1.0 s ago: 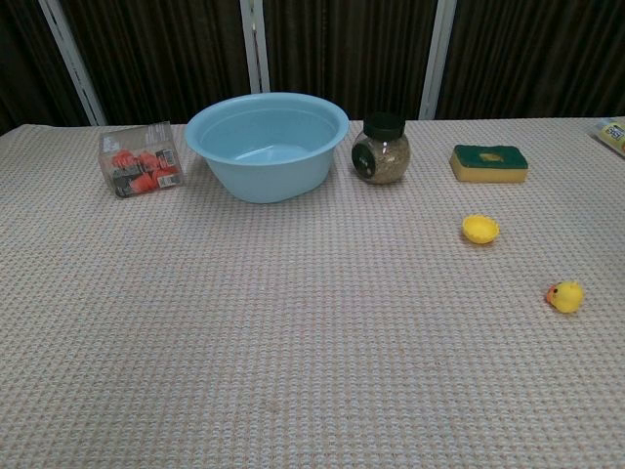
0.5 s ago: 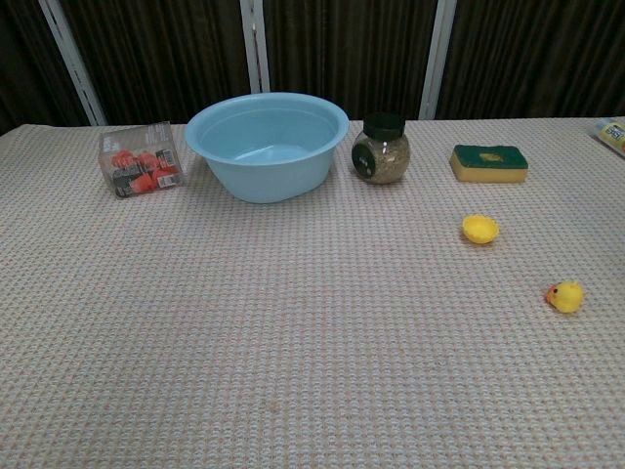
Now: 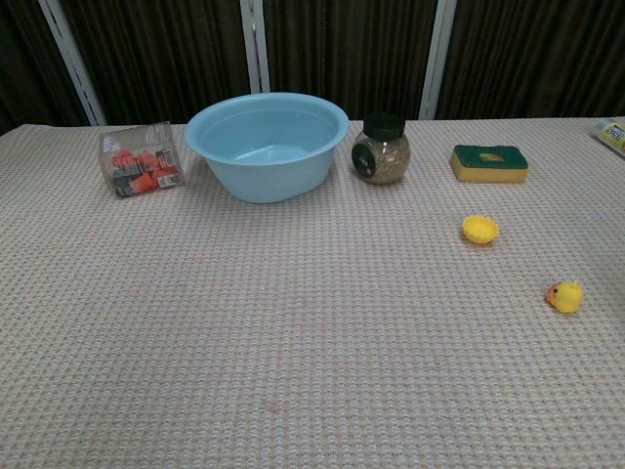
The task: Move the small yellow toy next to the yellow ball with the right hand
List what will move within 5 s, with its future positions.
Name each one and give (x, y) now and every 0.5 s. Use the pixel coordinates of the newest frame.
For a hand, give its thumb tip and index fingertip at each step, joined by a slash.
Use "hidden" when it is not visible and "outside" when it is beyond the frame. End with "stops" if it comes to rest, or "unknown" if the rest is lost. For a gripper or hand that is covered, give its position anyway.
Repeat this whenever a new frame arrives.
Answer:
small yellow toy duck: (565, 297) (565, 297) (565, 297) (566, 297) (566, 298) (564, 296) (560, 292) (543, 273) (492, 256) (448, 251) (457, 231)
right robot hand: outside (623, 311)/(591, 235) (591, 327)/(567, 264) (566, 331)/(551, 283) (566, 322)/(558, 283) (569, 312)/(567, 280) (561, 309)/(560, 276) (541, 290)/(542, 256) (490, 273)/(491, 240) (446, 267)/(446, 236) (455, 245)/(455, 216)

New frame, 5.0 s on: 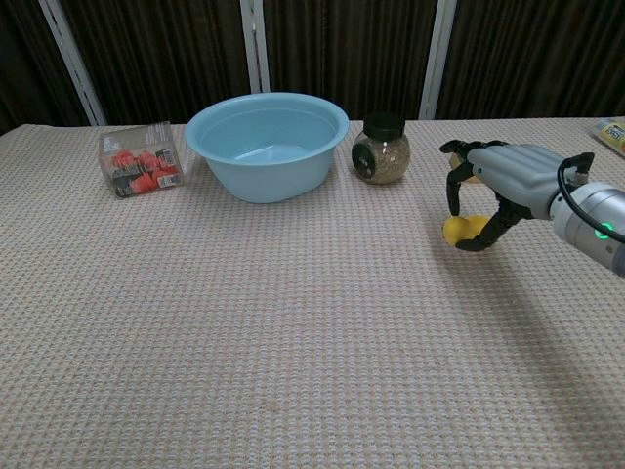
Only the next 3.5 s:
small yellow toy duck: (457, 231) (473, 216) (479, 208) (483, 209) (483, 216) (481, 220) stops
right robot hand: (455, 245)/(455, 216) (470, 231)/(470, 201) (476, 222)/(477, 194) (481, 223)/(482, 195) (481, 229)/(482, 202) (479, 234)/(481, 206) (478, 232)/(467, 192) (490, 227)/(464, 165)

